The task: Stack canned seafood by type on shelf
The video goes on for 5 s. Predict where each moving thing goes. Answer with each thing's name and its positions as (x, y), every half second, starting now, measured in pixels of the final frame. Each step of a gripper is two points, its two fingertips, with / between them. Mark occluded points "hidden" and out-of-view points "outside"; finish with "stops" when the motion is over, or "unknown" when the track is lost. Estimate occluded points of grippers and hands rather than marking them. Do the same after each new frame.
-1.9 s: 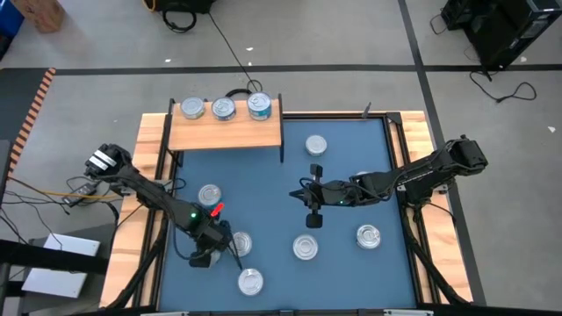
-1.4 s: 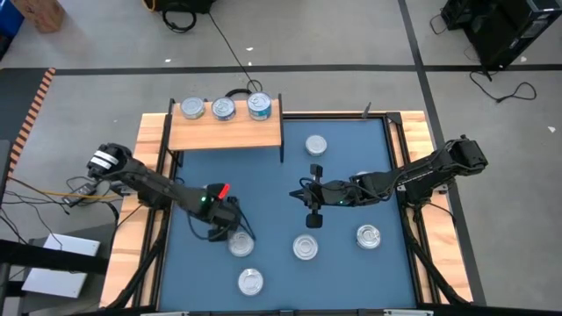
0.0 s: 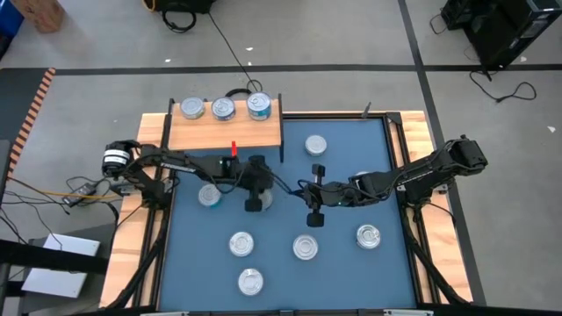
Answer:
silver can with dark blue label: (261, 199) (261, 197) (261, 197) (261, 197) (262, 197) (259, 190) (257, 181) hidden hidden hidden hidden
robot's left gripper: (270, 189)/(270, 189) (264, 206)/(263, 212) (265, 203)/(263, 211) (264, 204)/(262, 211) (262, 206)/(262, 207) (261, 204)/(261, 204) (258, 191)/(258, 191) (255, 177)/(255, 177) (239, 138)/(239, 138) (225, 108)/(225, 108) (230, 107)/(230, 107)

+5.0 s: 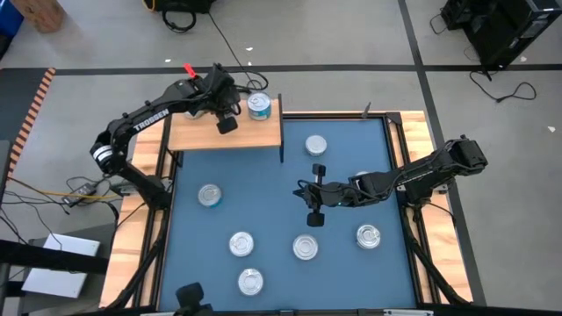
robot's left gripper: (230, 107)/(230, 107) (228, 110)/(228, 110) (228, 110)/(228, 110) (229, 110)/(229, 110) (232, 108)/(234, 113) (237, 105)/(239, 110) (253, 137)/(254, 138) (260, 169)/(260, 169) (256, 181)/(256, 181) stops
robot's right gripper: (294, 194)/(294, 193) (294, 194)/(294, 193) (294, 194)/(294, 193) (294, 194)/(294, 193) (294, 194)/(294, 193) (291, 193)/(291, 192) (290, 194)/(290, 194) (301, 203)/(301, 203) (315, 195)/(315, 195) (328, 173)/(328, 172) (337, 158)/(337, 158)

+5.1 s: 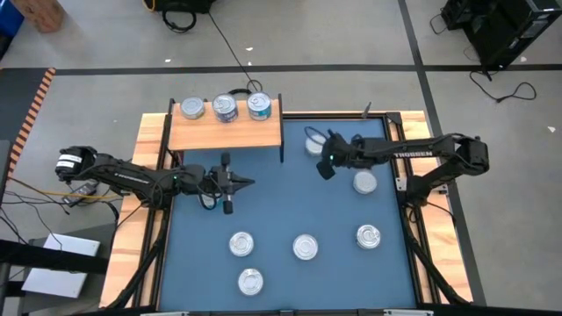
silver can with pale label: (316, 146) (316, 146) (316, 146) (316, 146) (316, 145) (315, 145) (312, 158) (305, 179) (295, 204) stops
robot's left gripper: (255, 182)/(255, 182) (262, 185)/(262, 185) (264, 186)/(264, 186) (264, 186)/(264, 186) (264, 186)/(264, 186) (264, 186)/(264, 186) (264, 185)/(264, 185) (264, 185)/(264, 185) (264, 190)/(264, 190) (268, 196)/(268, 196) (277, 211)/(277, 212)
robot's right gripper: (331, 155)/(332, 155) (320, 143)/(320, 143) (322, 147)/(322, 147) (317, 143)/(317, 143) (311, 140)/(311, 140) (317, 142)/(317, 142) (319, 159)/(319, 158) (309, 181)/(309, 181) (297, 202)/(297, 202) (295, 213)/(295, 212) (309, 203)/(310, 203)

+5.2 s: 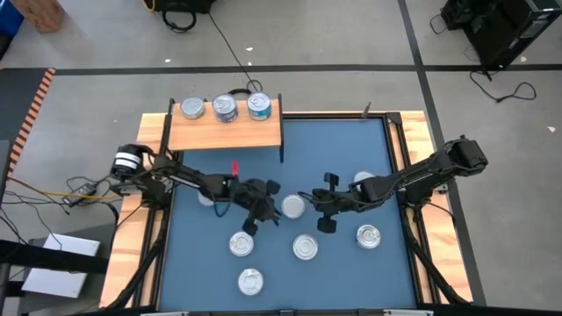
silver can with pale label: (292, 206) (292, 206) (292, 206) (291, 203) (291, 203) (291, 202) (291, 201) (292, 199) (293, 196) stops
robot's left gripper: (281, 215)/(279, 218) (285, 212)/(282, 216) (284, 211)/(283, 213) (287, 211)/(287, 211) (291, 203)/(291, 203) (285, 209)/(284, 210) (286, 207)/(284, 211) (285, 205)/(285, 206) (291, 203)/(291, 203) (297, 196)/(297, 196) (298, 197)/(298, 197)
robot's right gripper: (311, 203)/(311, 203) (309, 203)/(309, 202) (308, 202)/(308, 202) (308, 203)/(308, 203) (308, 210)/(309, 203) (302, 218)/(302, 204) (302, 217)/(301, 205) (302, 217)/(301, 205) (302, 212)/(302, 199) (305, 204)/(304, 191) (300, 199)/(301, 190)

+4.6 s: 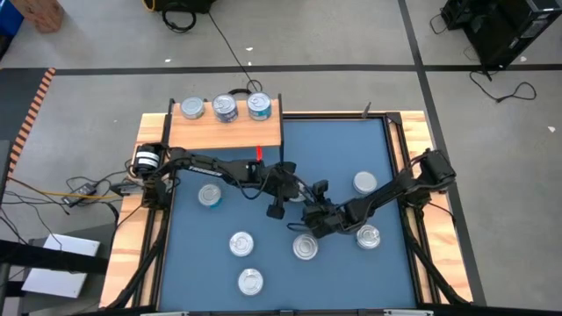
silver can with pale label: (294, 193) (295, 195) (296, 196) (297, 193) (296, 191) (294, 191) (294, 191) (294, 191) (292, 189) (284, 179) (256, 156)
robot's left gripper: (298, 196)/(298, 196) (298, 198)/(298, 198) (298, 199)/(296, 205) (294, 191)/(289, 205) (292, 186)/(288, 200) (291, 187)/(287, 201) (290, 189)/(287, 198) (290, 189)/(287, 197) (288, 188)/(286, 196) (285, 184)/(283, 192) (257, 156)/(257, 165)
robot's right gripper: (305, 201)/(305, 188) (299, 199)/(300, 192) stops

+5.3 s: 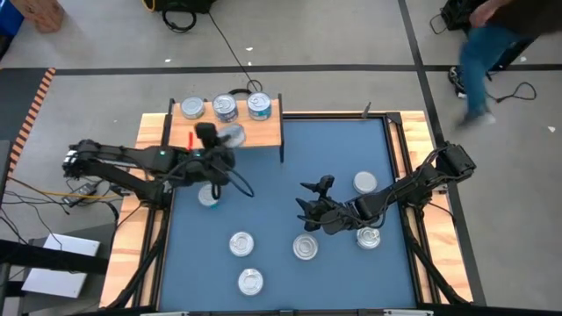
silver can with pale label: (231, 136) (200, 120) (193, 110) (193, 108) (192, 107) stops
robot's left gripper: (230, 137)/(232, 145) (195, 120)/(199, 128) (187, 114)/(191, 122) (189, 111)/(193, 118) (187, 107)/(191, 114) (191, 105)/(194, 113) (191, 101)/(196, 112) (189, 100)/(195, 111) stops

